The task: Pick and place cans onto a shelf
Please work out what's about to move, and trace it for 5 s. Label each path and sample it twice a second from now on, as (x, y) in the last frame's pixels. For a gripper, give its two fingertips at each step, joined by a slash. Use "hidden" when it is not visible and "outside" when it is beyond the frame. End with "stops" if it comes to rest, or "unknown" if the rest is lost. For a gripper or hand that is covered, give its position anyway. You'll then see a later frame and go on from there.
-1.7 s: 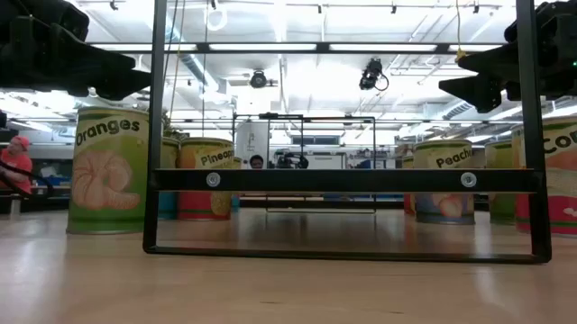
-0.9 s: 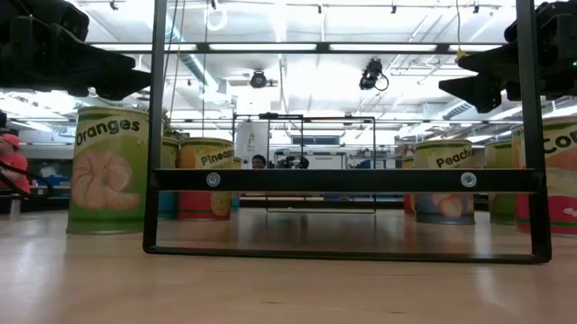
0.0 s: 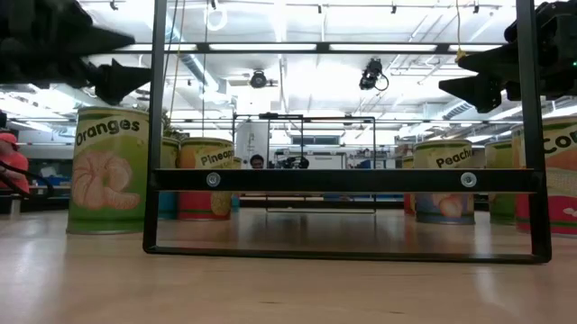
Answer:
blue and yellow can: (152, 178) (152, 178) (152, 178) (152, 178) (152, 178) (152, 178) (152, 178) (152, 178) (153, 178) (153, 178) (159, 156)
robot's left gripper: (159, 75)/(134, 41) (159, 80)/(140, 40) (159, 81)/(140, 40) (164, 92)/(157, 58) (171, 101)/(169, 68) (143, 128)/(144, 102) (106, 143)/(105, 129) (114, 166)/(116, 162) (138, 169)/(145, 167) (154, 175)/(158, 176) (152, 154)/(152, 152)
robot's right gripper: (455, 65)/(437, 86) (455, 65)/(437, 86) (453, 54)/(437, 74) (447, 43)/(440, 60) (429, 56)/(430, 68) (406, 58)/(406, 68) (404, 58)/(404, 65) stops

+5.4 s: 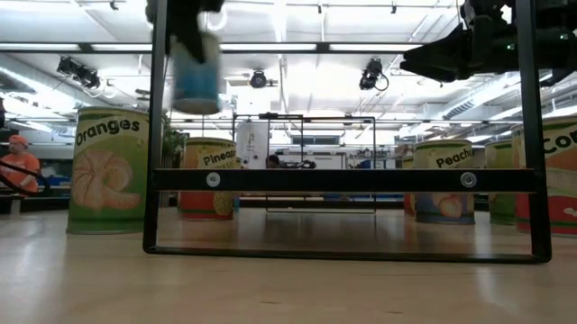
blue and yellow can: (196, 74) (281, 106) (307, 132) (314, 148) (316, 149) (324, 150) (344, 153) (352, 155) stops
robot's left gripper: (200, 79)/(207, 63) (292, 106)/(293, 94) (318, 150)/(311, 142) (329, 130)/(323, 127) (309, 109)/(303, 111) (314, 124)/(312, 141) (328, 117)/(331, 132) (339, 111)/(351, 122) (337, 101)/(346, 109) (277, 100)/(285, 98) (201, 135)/(222, 131)
robot's right gripper: (402, 56)/(400, 65) (394, 70)/(394, 76) (395, 77)/(395, 81) (395, 77)/(395, 81) (395, 81)/(395, 84) (395, 79)/(395, 82) (395, 79)/(395, 83) (396, 79)/(394, 83) (395, 82)/(395, 84) (395, 76)/(394, 79) (394, 68)/(392, 72)

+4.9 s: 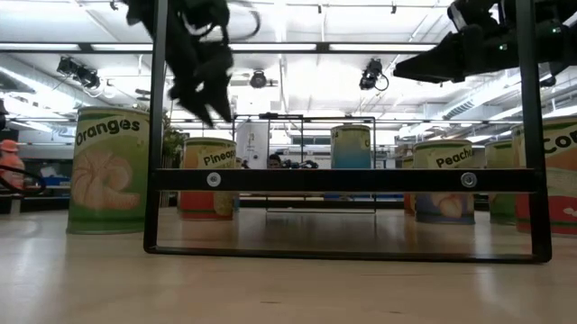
green can: hidden hidden hidden hidden hidden hidden hidden (258, 118) (282, 134) (295, 146) (299, 150)
robot's left gripper: (214, 127)/(232, 123) (200, 146)/(222, 137) (158, 134)/(164, 129) (178, 167)/(184, 165) (189, 165)/(197, 165) (194, 174)/(202, 176) (203, 143)/(209, 142) (257, 111)/(262, 100) (285, 135)/(289, 129) (287, 141)/(287, 137) (283, 120)/(282, 130)

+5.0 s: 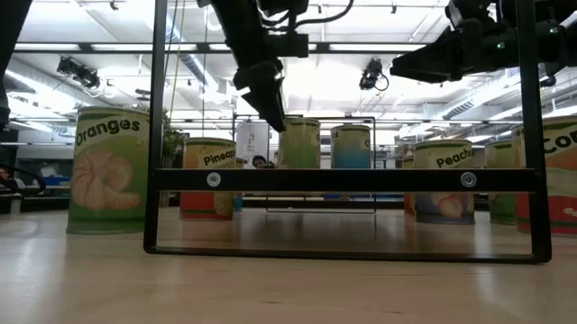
blue tomatoes can: (226, 184) (226, 184) (226, 184) (226, 184) (226, 184) (226, 184) (226, 184) (227, 184) (232, 164) (244, 113) (269, 103)
robot's left gripper: (283, 120)/(282, 130) (288, 112)/(289, 121) (299, 112)/(300, 133) (285, 99)/(285, 109) (250, 89)/(252, 89) (215, 133)/(220, 134) (196, 171)/(206, 169) (217, 180)/(229, 180) (231, 172)/(238, 173) (242, 116)/(245, 103) (279, 100)/(283, 82)

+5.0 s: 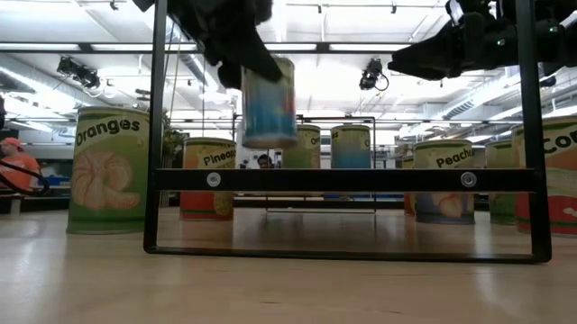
blue tomatoes can: (269, 103) (285, 131) (291, 145) stops
red and orange pineapple can: (208, 179) (208, 179) (208, 179) (208, 179) (208, 179) (208, 179) (208, 179) (208, 179) (209, 179) (219, 180) (223, 174)
robot's left gripper: (279, 100)/(283, 82) (294, 129)/(301, 123) (298, 126)/(306, 120) (299, 116)/(306, 122) (303, 98)/(310, 100) (249, 94)/(248, 84) (197, 102)/(191, 82) (164, 159)/(164, 153) (185, 173)/(179, 164) (210, 180)/(199, 177) (224, 175)/(214, 169)
robot's right gripper: (391, 57)/(388, 66) (391, 59)/(388, 67) (391, 59)/(388, 67) (391, 58)/(388, 67) (392, 63)/(388, 71) (387, 71)/(382, 76) (383, 73)/(378, 78) (381, 68)/(377, 74) (382, 64)/(377, 70) stops

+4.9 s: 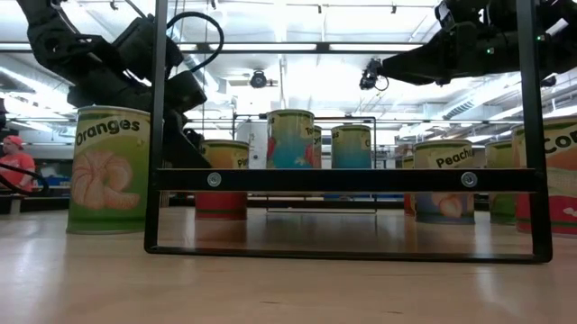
blue tomatoes can: (290, 148) (292, 148) (292, 148) (292, 148) (318, 148) (337, 150) (338, 150) (338, 150) (338, 150) (343, 150) (346, 150)
red and orange pineapple can: (222, 180) (229, 148) (227, 127) (243, 124) (272, 131) (297, 144) (294, 146) (291, 148) (291, 148) (296, 149) (300, 150)
robot's left gripper: (223, 177)/(211, 172) (234, 144)/(226, 132) (230, 111)/(224, 100) (244, 119)/(239, 108) (271, 125)/(270, 115) (294, 136)/(295, 130) (289, 140)/(292, 135) (288, 142)/(290, 140) (277, 123)/(277, 122) (271, 132)/(276, 137) (269, 126)/(279, 135)

